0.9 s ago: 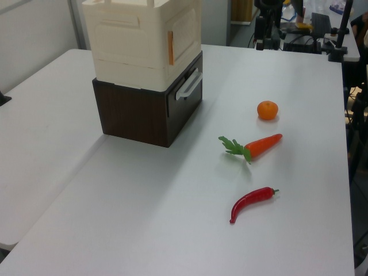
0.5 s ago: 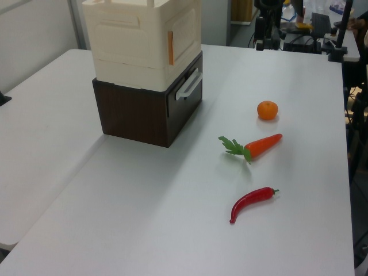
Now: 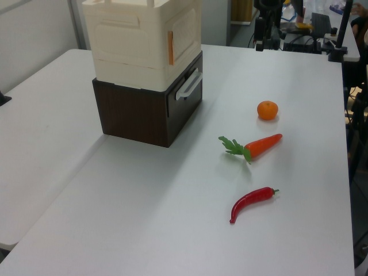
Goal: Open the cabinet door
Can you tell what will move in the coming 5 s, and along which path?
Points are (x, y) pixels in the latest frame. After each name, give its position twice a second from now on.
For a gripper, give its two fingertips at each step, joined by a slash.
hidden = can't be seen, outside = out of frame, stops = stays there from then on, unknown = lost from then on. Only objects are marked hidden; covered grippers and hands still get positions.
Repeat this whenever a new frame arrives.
cream cabinet door with orange handle: (182, 36) (182, 36) (182, 36) (182, 36) (182, 36) (182, 36) (182, 36) (182, 36) (183, 37) (189, 37) (195, 37)
gripper: (266, 40)/(259, 52) (245, 36)/(236, 47) (204, 41)/(194, 52) (187, 38)/(177, 49) (183, 44)/(172, 55) (176, 44)/(169, 51) (175, 44)/(168, 51) (172, 47)/(169, 50) (174, 48)/(172, 50) (190, 51)/(185, 56) (208, 39)/(194, 50)

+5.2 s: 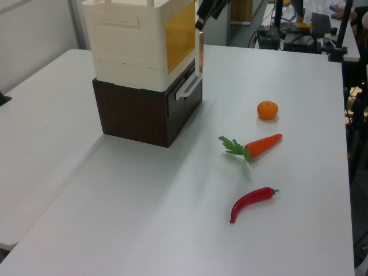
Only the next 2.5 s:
cream cabinet door with orange handle: (198, 37) (201, 37) (207, 36) (223, 31) (234, 24) (235, 21)
gripper: (213, 18)/(198, 29) (201, 5)/(186, 13) (193, 21)/(179, 30) (228, 10)/(218, 24) (234, 24)/(227, 38) (244, 48)/(237, 60)

